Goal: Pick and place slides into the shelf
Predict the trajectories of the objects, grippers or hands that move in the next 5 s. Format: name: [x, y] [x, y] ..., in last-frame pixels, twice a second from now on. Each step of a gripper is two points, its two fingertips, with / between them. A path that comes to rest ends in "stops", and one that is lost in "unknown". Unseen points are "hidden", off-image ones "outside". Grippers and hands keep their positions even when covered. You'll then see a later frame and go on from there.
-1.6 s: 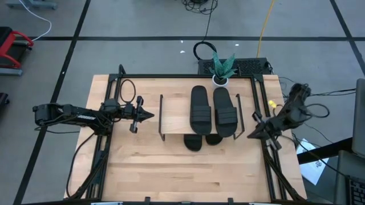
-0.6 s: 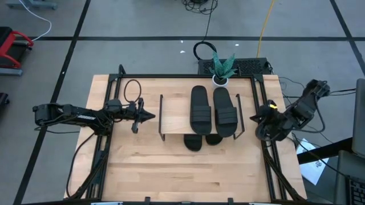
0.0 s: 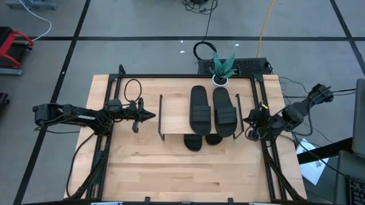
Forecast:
wooden shelf with black metal frame: [200, 116] [197, 116] [193, 116] stops
black slide sandal: [200, 110] [196, 110] [193, 110] stops
robot's left gripper: [155, 115]/[155, 116] [156, 116]/[156, 116] [156, 119]/[156, 119] [156, 117]/[156, 117] [156, 116]/[156, 116] [156, 117]/[156, 117] [156, 118]/[156, 118] [156, 118]/[156, 118] [154, 118]/[154, 118] [151, 117]/[151, 117] [149, 122]/[149, 123]
robot's right gripper: [243, 119]/[243, 119] [236, 120]/[236, 120] [230, 118]/[230, 118] [231, 118]/[231, 118] [237, 116]/[237, 116] [238, 117]/[238, 117] [238, 117]/[238, 117] [237, 118]/[237, 118] [237, 118]/[237, 118] [242, 117]/[242, 117] [241, 121]/[241, 121]

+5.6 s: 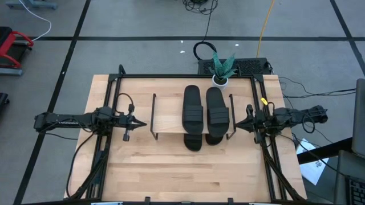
robot's right gripper: [235, 125]/[235, 125] [233, 125]/[233, 125] [233, 128]/[233, 128] [237, 127]/[237, 127] [245, 114]/[245, 114] [240, 117]/[240, 117] [235, 119]/[235, 119] [232, 121]/[232, 121] [229, 122]/[229, 122] [226, 120]/[226, 120] [226, 119]/[226, 119]

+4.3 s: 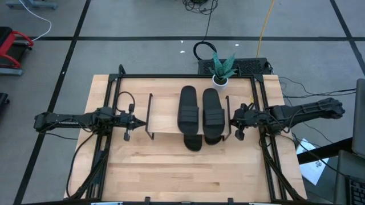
robot's left gripper: [147, 124]/[147, 124] [147, 125]/[147, 126] [147, 121]/[147, 121] [147, 118]/[147, 118] [147, 116]/[147, 116] [145, 118]/[145, 119] [144, 118]/[144, 118] [144, 118]/[144, 119] [142, 120]/[142, 120] [141, 128]/[141, 128] [142, 127]/[142, 127]
robot's right gripper: [227, 122]/[227, 122] [226, 120]/[226, 120] [228, 118]/[228, 118] [236, 117]/[236, 117] [235, 122]/[235, 122] [231, 126]/[231, 126] stops

